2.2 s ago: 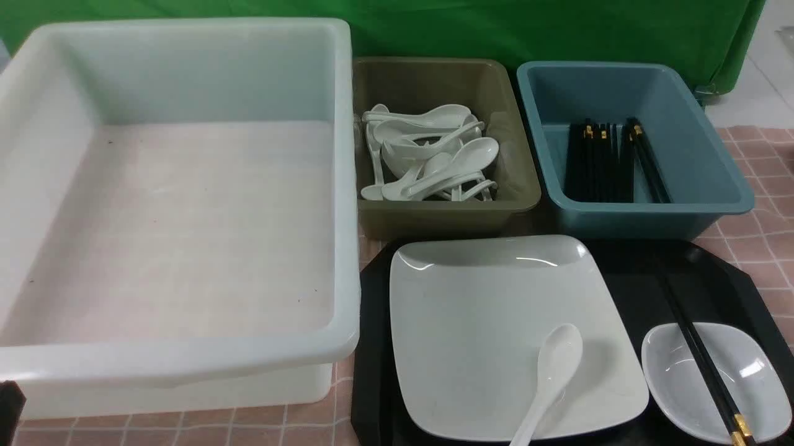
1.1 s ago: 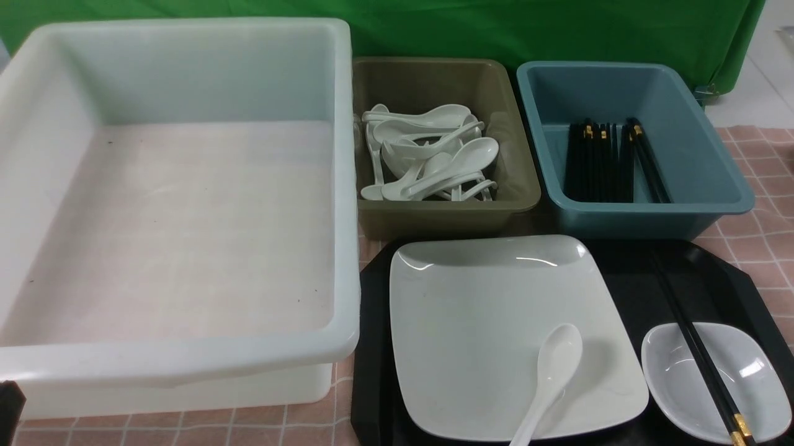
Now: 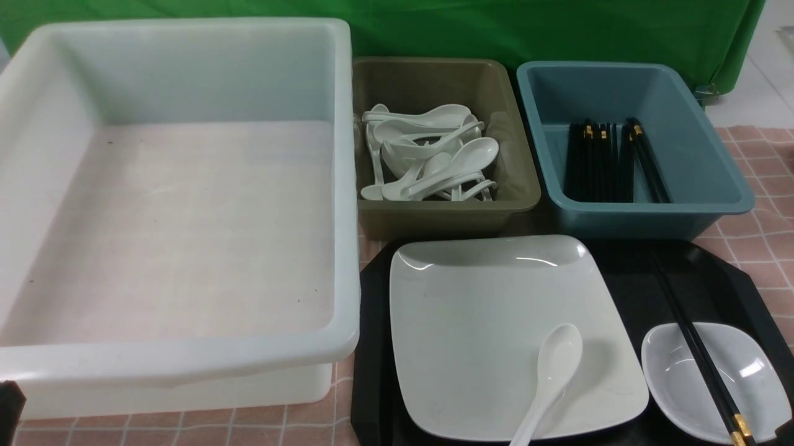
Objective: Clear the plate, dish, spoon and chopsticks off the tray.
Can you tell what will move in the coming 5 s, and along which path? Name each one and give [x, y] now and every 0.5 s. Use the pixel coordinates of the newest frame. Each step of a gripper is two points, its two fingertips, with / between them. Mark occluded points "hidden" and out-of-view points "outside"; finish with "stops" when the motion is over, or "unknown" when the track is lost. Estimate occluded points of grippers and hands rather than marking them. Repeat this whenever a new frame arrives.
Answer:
black chopsticks with gold bands: [705, 358] [705, 358] [705, 358] [721, 351] [737, 345] [748, 292] [702, 101] [615, 103] [572, 155] [568, 161] [568, 161]
robot's right gripper: outside outside [744, 377]/[775, 374] [696, 345]/[733, 338] [690, 368]/[718, 359] [751, 340]/[768, 336] [694, 15]/[712, 13] [609, 73]/[626, 75] [614, 124]/[641, 127] [724, 252]/[727, 252] [592, 340]/[626, 334]

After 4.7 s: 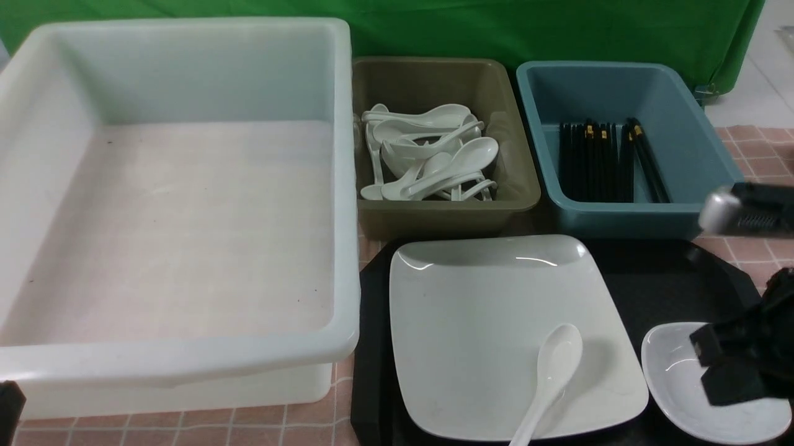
white soup spoon: [550, 379] [550, 379] [560, 372] [569, 365] [473, 115] [440, 126] [441, 143] stops
small white dish: [716, 383] [716, 383] [716, 383] [716, 383] [716, 383] [716, 383] [716, 383] [714, 378] [713, 372] [711, 367] [691, 327]
robot's right gripper: [711, 335]/[715, 334] [560, 324]/[608, 315] [543, 321]/[584, 314] [567, 287]/[576, 286] outside [487, 66]/[518, 67] [719, 177]/[723, 176] [679, 402]/[717, 376] [665, 403]/[687, 366] [660, 379]/[668, 366] [670, 311]/[676, 305]

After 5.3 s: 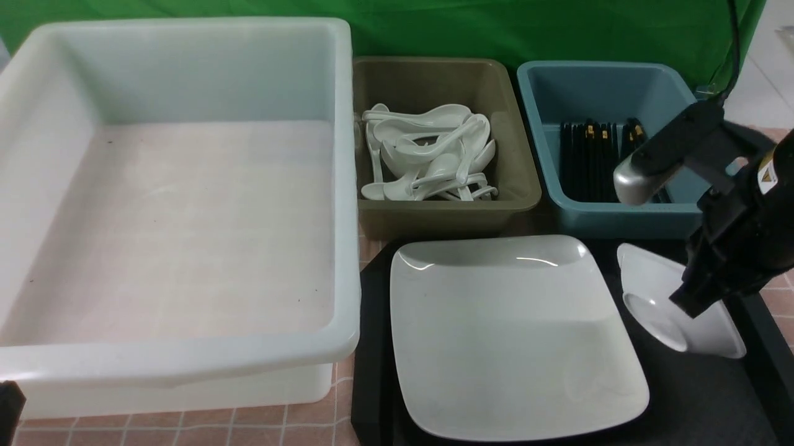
small white dish: [680, 304] [586, 140] [353, 117] [244, 186] [263, 240] [261, 262] [254, 269] stops
robot's left gripper: [9, 392]/[11, 392] [9, 392]/[11, 392] [9, 392]/[11, 392] [9, 392]/[11, 392] [9, 392]/[11, 392] [9, 392]/[11, 392] [9, 392]/[11, 392] [9, 392]/[11, 392] [3, 363]/[4, 363] outside [207, 265]/[208, 265]
robot's right gripper: [683, 246]/[689, 239] [682, 112]/[690, 105] [313, 39]/[318, 31] [270, 180]/[271, 173] [285, 207]/[285, 196] [280, 224]/[279, 181] [365, 79]/[366, 75] [750, 146]/[753, 143] outside outside outside

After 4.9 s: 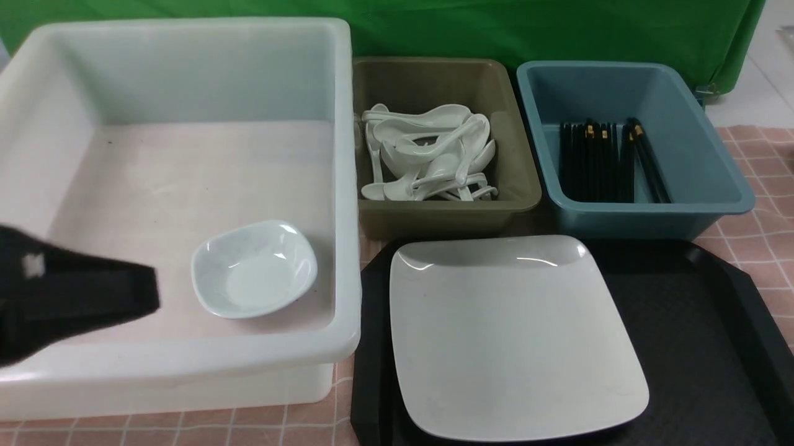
white square plate: [511, 339] [511, 339] [511, 339] [511, 339] [513, 338] [530, 334] [572, 332] [610, 331] [627, 332] [653, 328] [693, 282]
robot's left gripper: [125, 292]/[126, 292] outside outside outside [415, 435]/[478, 442] [452, 406]/[516, 413] [481, 383]/[544, 379] [507, 388]/[565, 375] [526, 387]/[558, 376] [552, 373]/[556, 372] [578, 292]/[582, 291]

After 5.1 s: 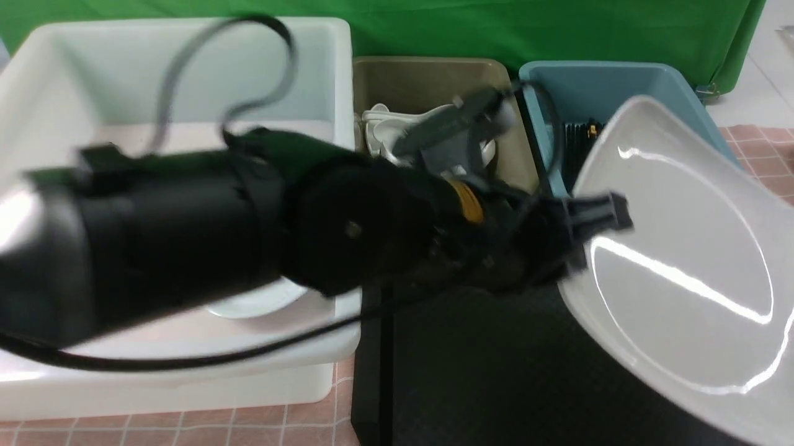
small white dish: [254, 269] [254, 269] [254, 269] [254, 275] [254, 285] [254, 295] [253, 301] [252, 308] [252, 316] stops
white square plate: [703, 270] [452, 215] [200, 161] [121, 145] [157, 155] [194, 166] [201, 173] [199, 185] [206, 199] stops
robot's left gripper: [571, 256]/[575, 255] [117, 16]/[120, 13] outside [7, 148]/[10, 146] [53, 122]/[55, 120] [115, 174]/[116, 173] [97, 172]/[100, 170] [56, 202]/[86, 192] [53, 172]/[54, 171] [106, 203]/[106, 203] [125, 202]/[125, 201]

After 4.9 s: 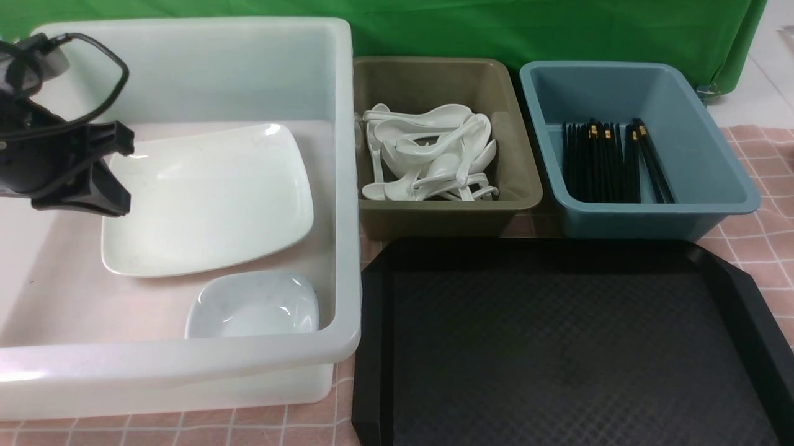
robot's left gripper: [126, 203]/[126, 203] [123, 202]/[123, 202] [118, 212]/[118, 212] [108, 204]/[108, 204] [105, 220]/[105, 220] [27, 190]/[28, 190] outside outside [10, 407]/[10, 407] [18, 393]/[18, 393] [17, 392]/[18, 392]
robot's right gripper: outside outside outside [782, 435]/[792, 430] outside outside stops

